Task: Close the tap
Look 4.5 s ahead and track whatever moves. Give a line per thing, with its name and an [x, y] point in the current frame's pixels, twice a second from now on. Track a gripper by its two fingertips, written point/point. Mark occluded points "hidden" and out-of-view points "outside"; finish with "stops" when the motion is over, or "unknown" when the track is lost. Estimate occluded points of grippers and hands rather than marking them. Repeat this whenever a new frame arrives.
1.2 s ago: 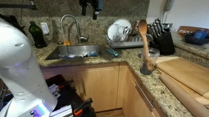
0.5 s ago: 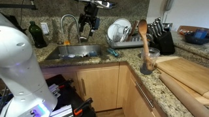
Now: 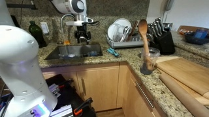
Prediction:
black robot gripper: [78, 43]/[88, 44] [83, 43]/[91, 45] [86, 44]/[93, 46] [86, 42]/[92, 44] [85, 40]/[91, 42] [85, 39]/[91, 41] [85, 38]/[91, 40] [84, 36]/[90, 38] [83, 34]/[89, 36] [82, 33]/[88, 34]

